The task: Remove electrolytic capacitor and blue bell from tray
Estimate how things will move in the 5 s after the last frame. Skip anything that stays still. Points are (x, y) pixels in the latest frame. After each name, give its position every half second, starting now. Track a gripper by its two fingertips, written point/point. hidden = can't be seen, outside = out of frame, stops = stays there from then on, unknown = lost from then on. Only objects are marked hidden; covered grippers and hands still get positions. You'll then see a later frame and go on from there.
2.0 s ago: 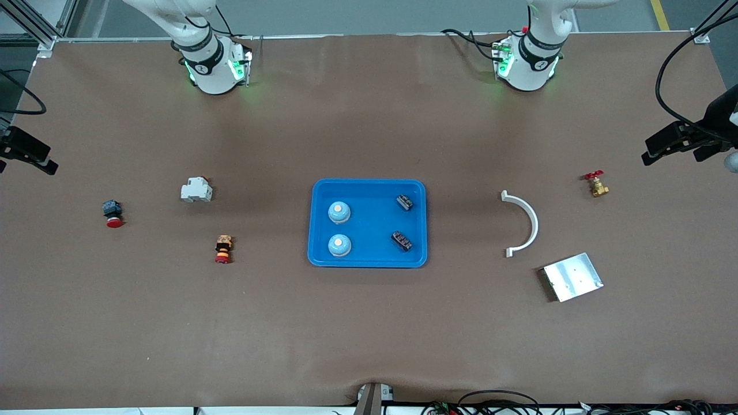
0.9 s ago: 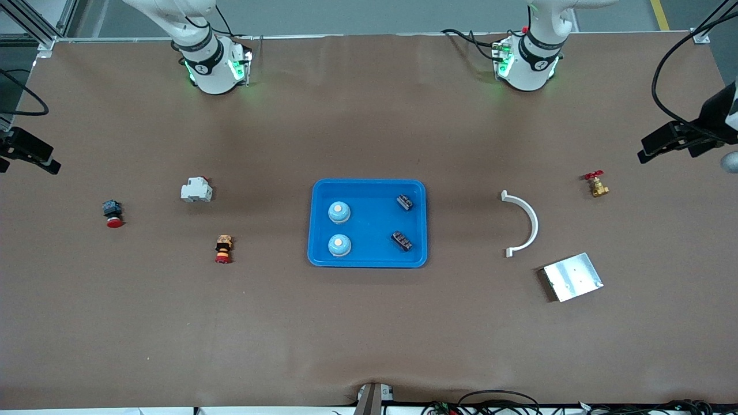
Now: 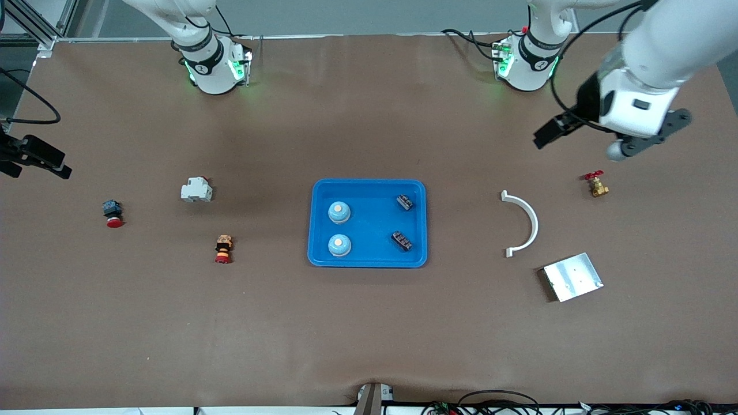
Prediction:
robot's left gripper: (536, 145)/(573, 126) (457, 173)/(487, 149) (425, 207)/(451, 184) (411, 213)/(434, 189) (405, 220)/(424, 195) (397, 216)/(415, 191) (398, 219)/(415, 196) (395, 221)/(412, 197) (393, 218)/(410, 195) stops
robot's right gripper: (22, 174)/(68, 175) (42, 175)/(83, 181) (101, 196)/(136, 203) (157, 197)/(189, 209) (216, 189)/(243, 205) (264, 187)/(287, 206) (300, 190)/(320, 210) (317, 195)/(336, 216) (323, 200)/(342, 220) stops

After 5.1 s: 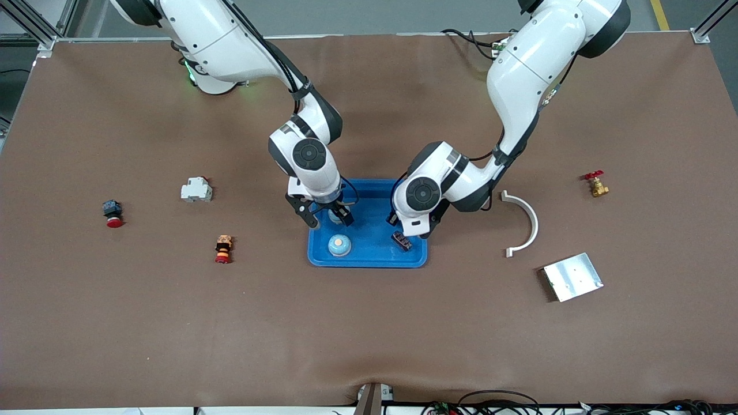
blue bell: (339, 212) (339, 212) (333, 214) (290, 212) (202, 208) (146, 214) (117, 217) (113, 215) (122, 206) (125, 195) (128, 189)
black electrolytic capacitor: hidden hidden hidden hidden (507, 177) (567, 183) (582, 203) (570, 215) (561, 220) (554, 223) (548, 227)
robot's left gripper: (394, 213)/(406, 196) (397, 210)/(403, 201) (401, 217)/(406, 207) (433, 198)/(441, 187) (499, 178)/(509, 170) (564, 182)/(576, 177) (579, 204)/(591, 199) (567, 215)/(578, 213) (557, 220)/(568, 218) (550, 225)/(562, 223) (544, 227)/(555, 226)
robot's right gripper: (327, 201)/(345, 221) (332, 207)/(344, 220) (329, 207)/(341, 222) (279, 205)/(297, 218) (188, 207)/(211, 215) (130, 216)/(154, 217) (102, 220)/(125, 218) (94, 221)/(115, 218) (116, 209)/(135, 206) (109, 197)/(129, 194) (119, 191)/(138, 188)

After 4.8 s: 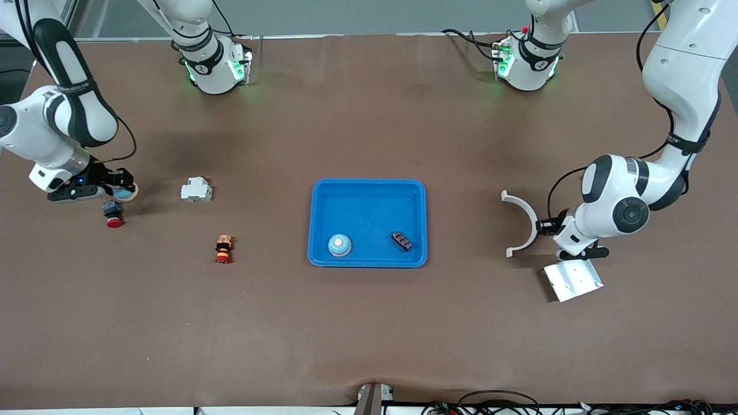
blue bell: (125, 190) (133, 188) (141, 186) (141, 186) (141, 186) (142, 186) hidden hidden hidden (142, 186) (142, 186)
robot's left gripper: (544, 226)/(555, 225) (545, 227)/(556, 226) (541, 228)/(565, 226) (542, 229)/(572, 226) (561, 226)/(593, 218) (567, 236)/(594, 214) (532, 242)/(552, 211) (457, 253)/(473, 221) (416, 265)/(432, 237) (400, 264)/(415, 237) (395, 262)/(410, 236)
robot's right gripper: (113, 192)/(132, 189) (121, 190)/(139, 187) (129, 188)/(147, 186) (130, 188)/(150, 186) (119, 190)/(146, 185) (95, 193)/(125, 189) (118, 198)/(150, 200) (171, 198)/(201, 211) (219, 203)/(245, 222) (256, 223)/(281, 244) (282, 240)/(305, 262)

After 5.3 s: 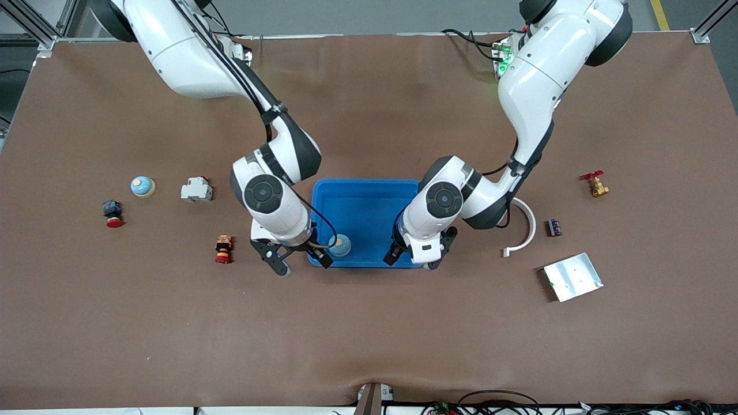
blue bell: (339, 244) (339, 244) (339, 244) (339, 244) (339, 244) (339, 244) (335, 247) (311, 251) (271, 253) (220, 249) (190, 253)
black electrolytic capacitor: (401, 241) (401, 241) (401, 241) (401, 241) (401, 242) (409, 239) (440, 223) (479, 209) (508, 208) (502, 227) (498, 238)
robot's left gripper: (389, 257)/(405, 233) (394, 258)/(409, 233) (395, 256)/(410, 232) (399, 255)/(410, 238) (403, 248)/(408, 239) (409, 247)/(415, 238) (443, 231)/(451, 223) (496, 212)/(507, 207) (507, 214)/(519, 212) (504, 235)/(515, 233) (498, 248)/(509, 246)
robot's right gripper: (304, 240)/(325, 262) (314, 240)/(334, 261) (321, 236)/(340, 257) (325, 234)/(345, 255) (328, 233)/(347, 253) (332, 238)/(345, 253) (332, 239)/(346, 255) (311, 245)/(327, 261) (262, 247)/(282, 261) (207, 246)/(231, 257) (177, 252)/(201, 258)

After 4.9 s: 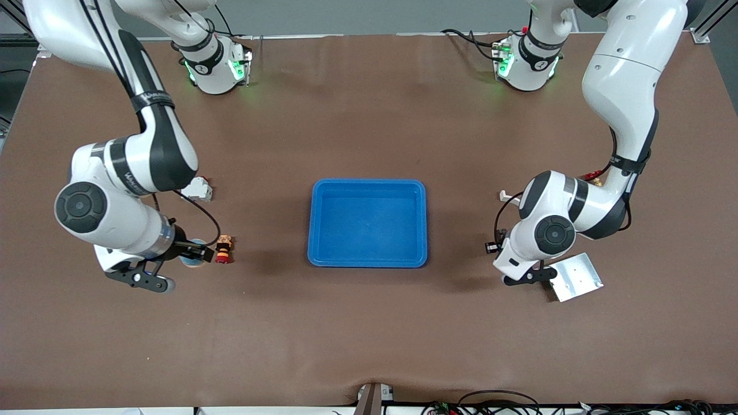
blue bell: (193, 252) (179, 254) (164, 249) (166, 241) (166, 240) (169, 239) stops
robot's left gripper: (499, 247)/(509, 245) (495, 245)/(506, 243) (493, 239)/(503, 237) (492, 236)/(503, 235) (492, 236)/(502, 234) (490, 235)/(502, 233) (484, 237)/(509, 232) (487, 234)/(518, 228) (535, 217)/(570, 211) (624, 187)/(662, 183) (647, 165)/(686, 162)
robot's right gripper: (183, 251)/(207, 258) (170, 252)/(192, 257) (154, 248)/(175, 251) (157, 241)/(176, 243) (157, 240)/(176, 242) (162, 238)/(180, 240) (162, 239)/(181, 241) (164, 240)/(183, 242) stops

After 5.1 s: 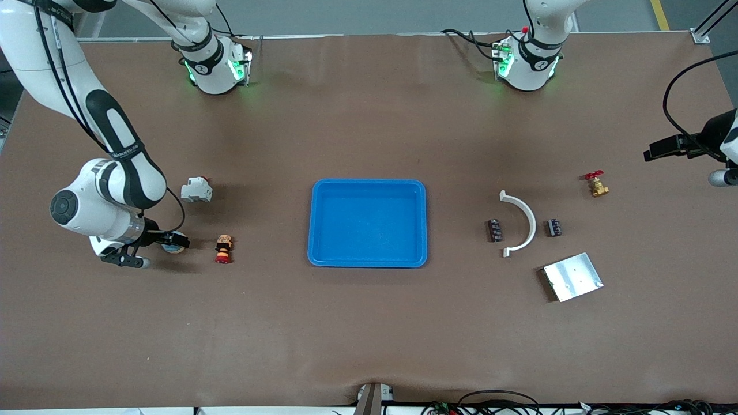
robot's left gripper: (647, 159)/(686, 155) (641, 153)/(681, 151) (639, 153)/(679, 151) (663, 154)/(708, 151) (649, 155)/(697, 152) (635, 164)/(681, 160) stops
robot's right gripper: (161, 240)/(186, 244) (160, 241)/(186, 245) (149, 244)/(176, 248) (135, 250)/(164, 253) (104, 252)/(140, 254) (43, 226)/(85, 228) (18, 216)/(63, 218) (26, 191)/(75, 190) (29, 186)/(79, 185) (30, 181)/(80, 179) (32, 177)/(83, 174)

